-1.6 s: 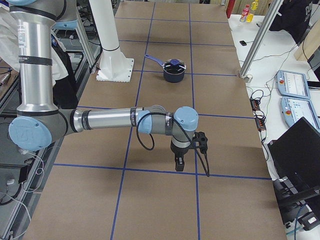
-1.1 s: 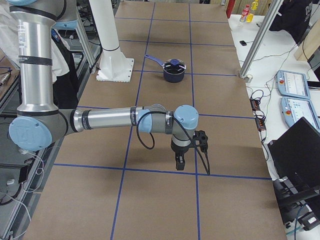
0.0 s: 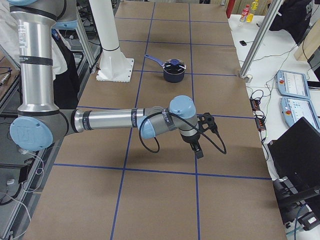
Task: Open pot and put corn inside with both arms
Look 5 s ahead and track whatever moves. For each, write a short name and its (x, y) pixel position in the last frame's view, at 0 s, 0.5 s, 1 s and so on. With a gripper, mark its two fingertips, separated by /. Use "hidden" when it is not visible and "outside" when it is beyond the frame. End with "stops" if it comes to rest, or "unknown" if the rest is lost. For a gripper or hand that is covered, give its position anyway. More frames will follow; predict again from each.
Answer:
glass lid with blue knob: (174, 65) (174, 65) (174, 65) (174, 65) (174, 65) (174, 65) (174, 65) (174, 65) (173, 58) (172, 42) (174, 38)
robot's left gripper: outside outside (192, 16)/(190, 19) (185, 36)/(185, 41) (181, 52)/(182, 58) (177, 57)/(179, 63) (174, 60)/(176, 67) (172, 63)/(173, 67) (170, 56)/(171, 60) (171, 37)/(170, 41) (175, 26)/(174, 31)
robot's right gripper: (191, 140)/(199, 155) (196, 125)/(202, 140) (197, 119)/(202, 134) (196, 119)/(201, 134) stops

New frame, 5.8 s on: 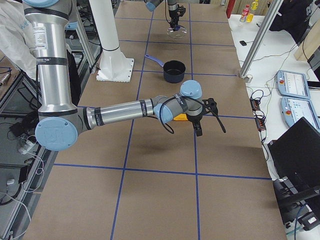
glass lid with blue knob: (177, 32) (177, 35) (177, 37) (177, 38) (177, 38) (177, 38) (177, 38) (177, 38) (177, 38) hidden hidden
yellow corn cob: (183, 117) (183, 117) (183, 117) (183, 117) (183, 117) (183, 116) (185, 110) (188, 104) (189, 96) (186, 77) (183, 64)
robot's left gripper: (176, 27)/(174, 31) (177, 33)/(174, 36) (177, 34)/(174, 37) (180, 26)/(176, 30) (187, 5)/(183, 8) outside outside outside outside outside outside
robot's right gripper: (194, 120)/(198, 134) (194, 120)/(198, 134) (194, 120)/(198, 134) (192, 118)/(197, 132) (187, 113)/(190, 126) (184, 110)/(186, 121) (180, 109)/(181, 119) (180, 112)/(180, 117) (188, 92)/(188, 96) (189, 70)/(189, 74) (177, 62)/(177, 66)

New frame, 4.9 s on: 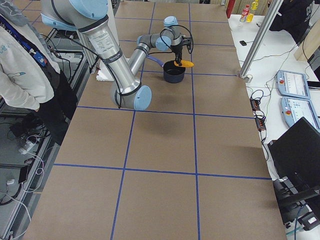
yellow corn cob: (184, 64) (179, 67) (174, 71) (172, 73) stops
robot's right gripper: (181, 63)/(180, 66) (172, 64)/(171, 67) (173, 62)/(172, 69) (185, 62)/(184, 71) (203, 77)/(206, 87) (207, 112)/(213, 125) (187, 148)/(191, 165) (171, 165)/(174, 183) (168, 168)/(170, 187) (173, 164)/(177, 182) (175, 162)/(178, 181)

